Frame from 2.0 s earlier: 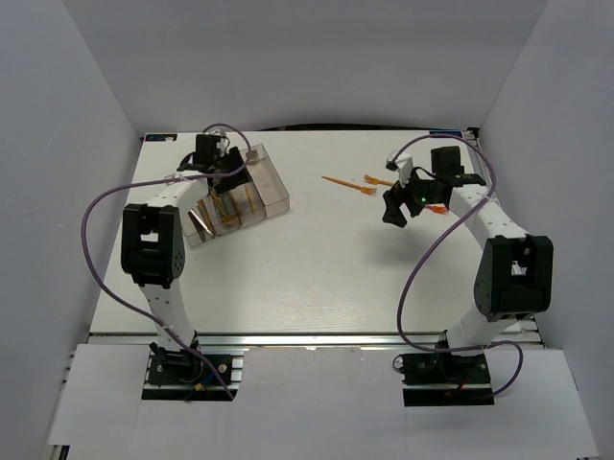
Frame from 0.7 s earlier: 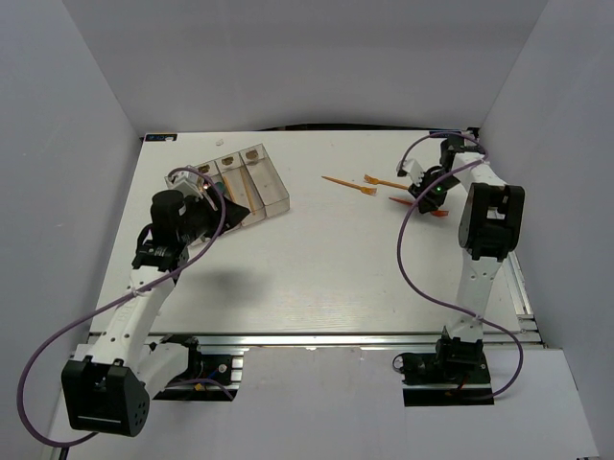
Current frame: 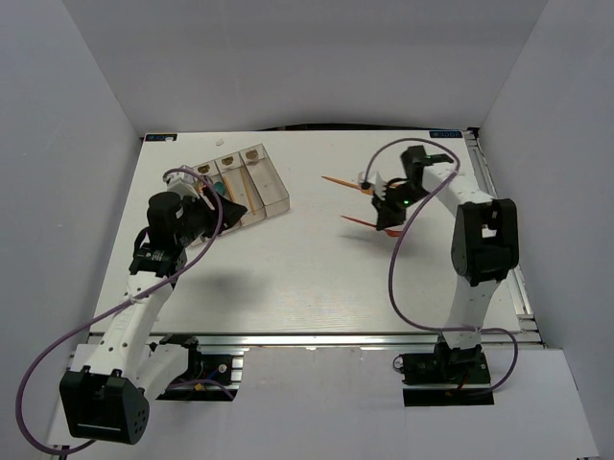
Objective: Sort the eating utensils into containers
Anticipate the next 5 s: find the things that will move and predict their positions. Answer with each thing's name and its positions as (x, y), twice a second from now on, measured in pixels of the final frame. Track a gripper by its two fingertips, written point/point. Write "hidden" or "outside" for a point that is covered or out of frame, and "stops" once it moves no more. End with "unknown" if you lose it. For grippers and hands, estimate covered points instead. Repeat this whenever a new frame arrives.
red-orange plastic fork: (374, 226) (287, 178) (268, 181) (261, 183) stops
orange plastic fork: (390, 183) hidden (390, 183) (390, 183) (390, 183) (389, 183) (388, 183) (386, 187) (387, 189) (312, 167) (258, 157)
robot's left gripper: (230, 214)/(245, 207) (224, 211)/(239, 205) (220, 221)/(235, 214) (221, 224)/(236, 216) (224, 225)/(239, 217) (230, 225)/(244, 217) (231, 225)/(245, 217) (233, 226)/(246, 217) (237, 226)/(250, 216) (234, 223)/(247, 214) (225, 229)/(239, 221)
robot's right gripper: (377, 228)/(377, 228) (281, 172)/(281, 172) (259, 164)/(262, 163) (261, 172)/(277, 156) (373, 165)/(384, 147) (394, 202)/(400, 185) (390, 196)/(395, 181) (388, 192)/(390, 184) (389, 192)/(390, 191) (324, 159)/(325, 158) (259, 161)/(259, 160)

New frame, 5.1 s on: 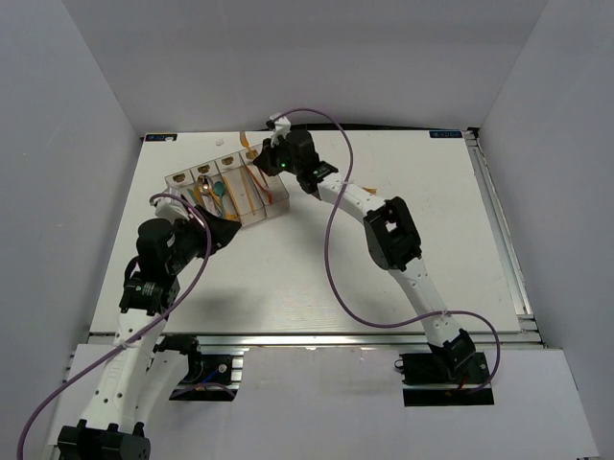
orange plastic fork: (254, 157) (265, 178) (268, 184) (269, 184) (269, 184) (269, 184) (269, 184) (269, 184) hidden (269, 184) (269, 184)
orange plastic fork: (351, 185) hidden (351, 185) (351, 185) (348, 185) (337, 188) (313, 199) (306, 210) (303, 214) (264, 182) (259, 186)
robot's left gripper: (224, 230)/(239, 222) (224, 236)/(239, 227) (227, 233)/(242, 225) (233, 232)/(246, 224) (240, 229)/(251, 219) (274, 228)/(284, 215) (294, 209)/(304, 195) (297, 207)/(305, 195) (303, 199)/(303, 198) (254, 155)/(254, 154) (254, 163)/(257, 161)
robot's right gripper: (257, 160)/(257, 160) (265, 174)/(275, 167) (335, 153)/(347, 135) (352, 196)/(359, 181) (355, 187)/(355, 187) (340, 190)/(340, 190) (316, 201)/(316, 201) (308, 211)/(308, 211) (302, 212)/(307, 210) (343, 195)/(353, 187) (356, 205)/(367, 196)

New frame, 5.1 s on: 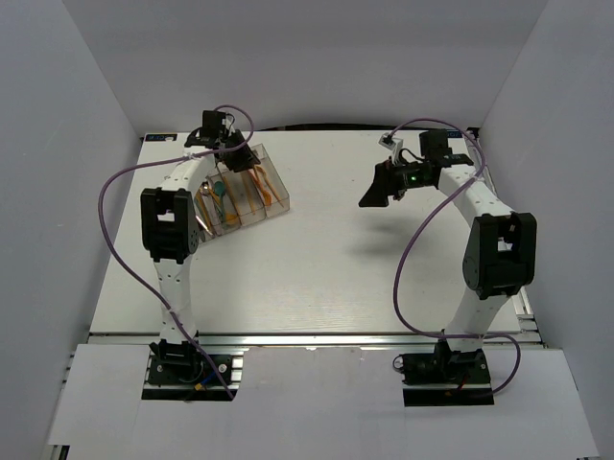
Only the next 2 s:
robot's left gripper: (253, 166)/(259, 162) (238, 163)/(260, 150) (212, 188)/(236, 179) (213, 206)/(236, 200) (215, 206)/(238, 200)
robot's right gripper: (359, 204)/(370, 195) (369, 203)/(382, 189) (385, 172)/(401, 153) (395, 169)/(418, 155) (401, 167)/(427, 154)

